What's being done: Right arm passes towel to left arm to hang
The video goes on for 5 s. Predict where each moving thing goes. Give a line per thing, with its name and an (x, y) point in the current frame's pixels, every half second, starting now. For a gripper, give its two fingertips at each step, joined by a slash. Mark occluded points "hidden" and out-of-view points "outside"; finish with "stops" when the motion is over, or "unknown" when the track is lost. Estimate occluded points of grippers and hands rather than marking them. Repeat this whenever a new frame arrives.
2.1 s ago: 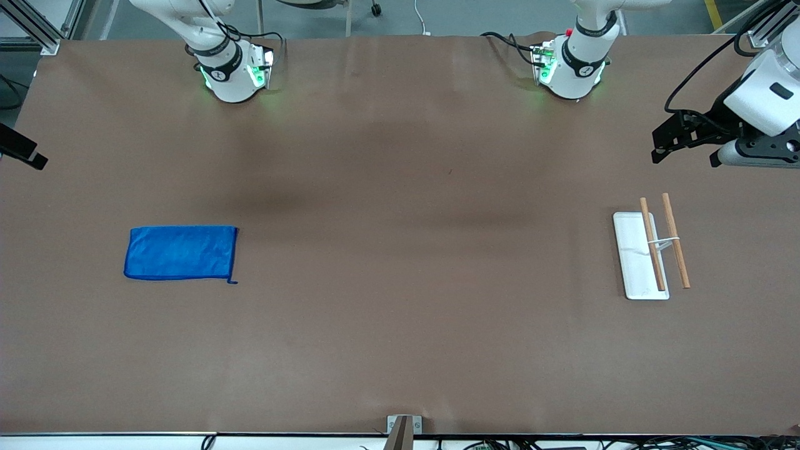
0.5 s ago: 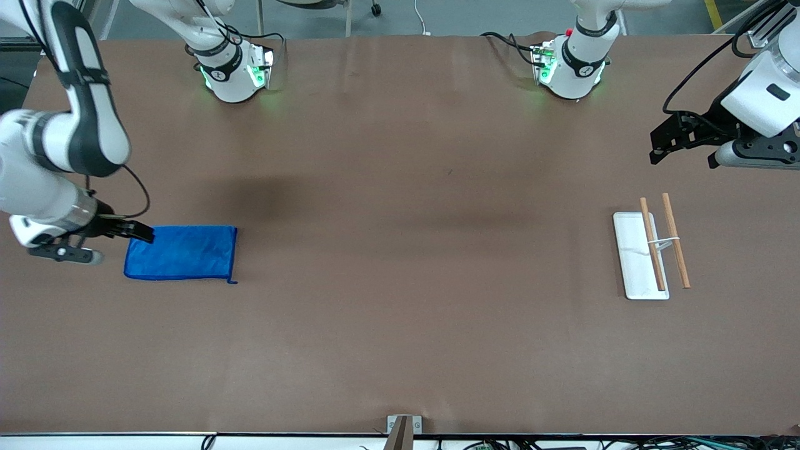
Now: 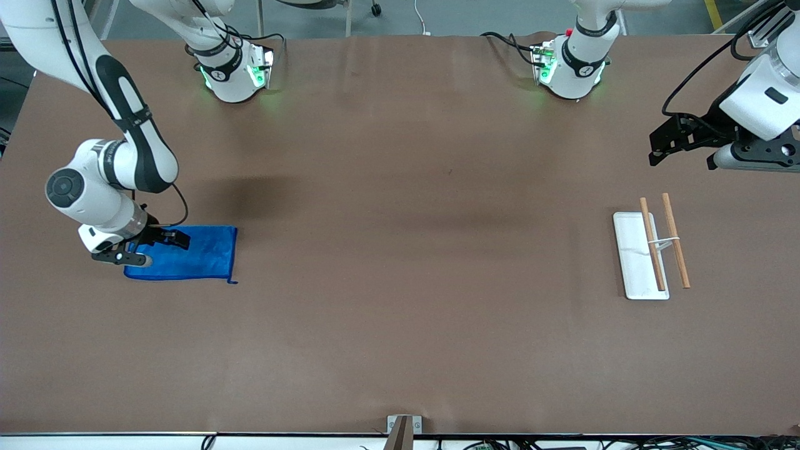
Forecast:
blue towel: (181, 252) (184, 250) (187, 248) (190, 246) (214, 235) (256, 220) (326, 202) (394, 167) (445, 138) (469, 132) (471, 131)
robot's left gripper: (653, 161)/(705, 165) (652, 162)/(705, 166) (652, 163)/(704, 167) (652, 163)/(704, 167) (651, 164)/(703, 168) (647, 169)/(698, 170) (619, 172)/(670, 175) (561, 150)/(604, 162) (522, 130)/(547, 149) (507, 117)/(520, 138) (503, 101)/(506, 121)
robot's right gripper: (153, 242)/(185, 246) (159, 247)/(190, 249) (168, 247)/(189, 248) (179, 240)/(184, 240) (171, 227)/(176, 227) (234, 211)/(239, 210) (316, 195)/(320, 194) (394, 158)/(397, 157) (446, 122)/(448, 120) (470, 120)/(470, 118) (473, 118)/(473, 116)

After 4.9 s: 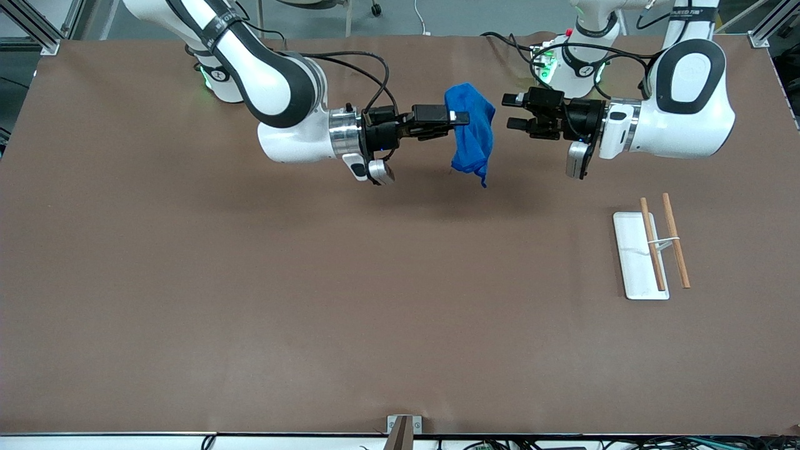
blue towel: (471, 131) (471, 131) (471, 131) (474, 132) (474, 132) (475, 134) (483, 157) (551, 193) (632, 217) (665, 235) (677, 234)
robot's left gripper: (503, 101)/(507, 122) (505, 106)/(502, 123) (497, 117)/(490, 132) (485, 126)/(478, 137) (480, 135)/(479, 137) (482, 137)/(482, 138) (493, 150)/(493, 151) (556, 185)/(557, 186) (644, 214)/(645, 214) (680, 232)/(681, 233) (694, 232)/(700, 234)
robot's right gripper: (473, 118)/(473, 116) (473, 118)/(474, 116) (473, 118)/(474, 116) (473, 118)/(474, 116) (473, 118)/(474, 116) (473, 118)/(474, 116) (436, 158)/(440, 146) (329, 215)/(345, 205) (201, 228)/(226, 222) (115, 212)/(154, 210) (46, 160)/(94, 163)

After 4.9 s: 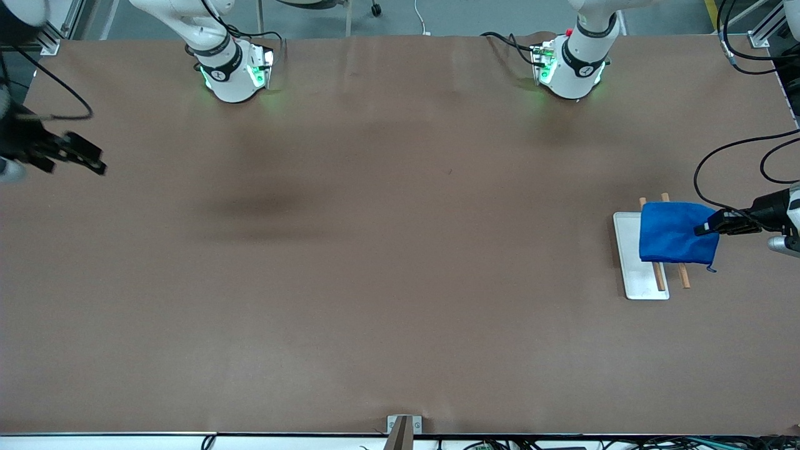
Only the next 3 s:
robot's left gripper: (695, 232)/(699, 233) (702, 231)/(722, 234) (735, 242)/(765, 245) (712, 232)/(754, 239) (682, 201)/(729, 206) (691, 167)/(743, 173) (696, 162)/(749, 168)
robot's right gripper: (55, 168)/(102, 170) (9, 132)/(61, 137) outside/(38, 173) outside/(40, 179) outside/(33, 181) stops

